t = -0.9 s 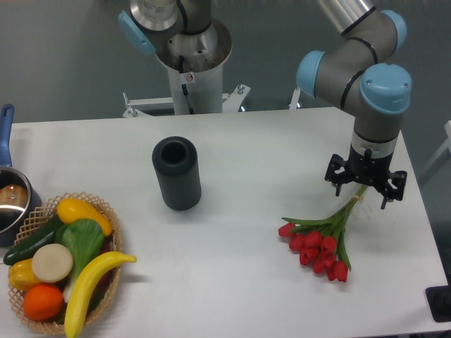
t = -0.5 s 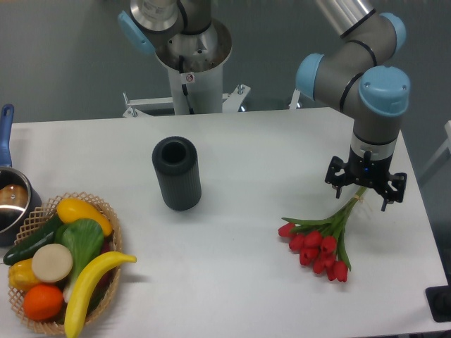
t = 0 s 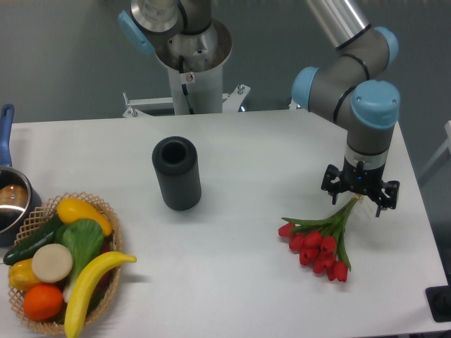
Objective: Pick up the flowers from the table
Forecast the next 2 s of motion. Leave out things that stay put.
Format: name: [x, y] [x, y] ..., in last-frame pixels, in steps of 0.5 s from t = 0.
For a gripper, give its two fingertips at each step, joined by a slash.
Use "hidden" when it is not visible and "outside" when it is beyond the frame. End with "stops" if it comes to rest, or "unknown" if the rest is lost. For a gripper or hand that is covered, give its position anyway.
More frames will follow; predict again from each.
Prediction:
gripper: [375, 214]/[335, 203] [365, 219]/[328, 206] [354, 232]/[318, 217] [336, 232]/[328, 229] [346, 219]/[346, 219]

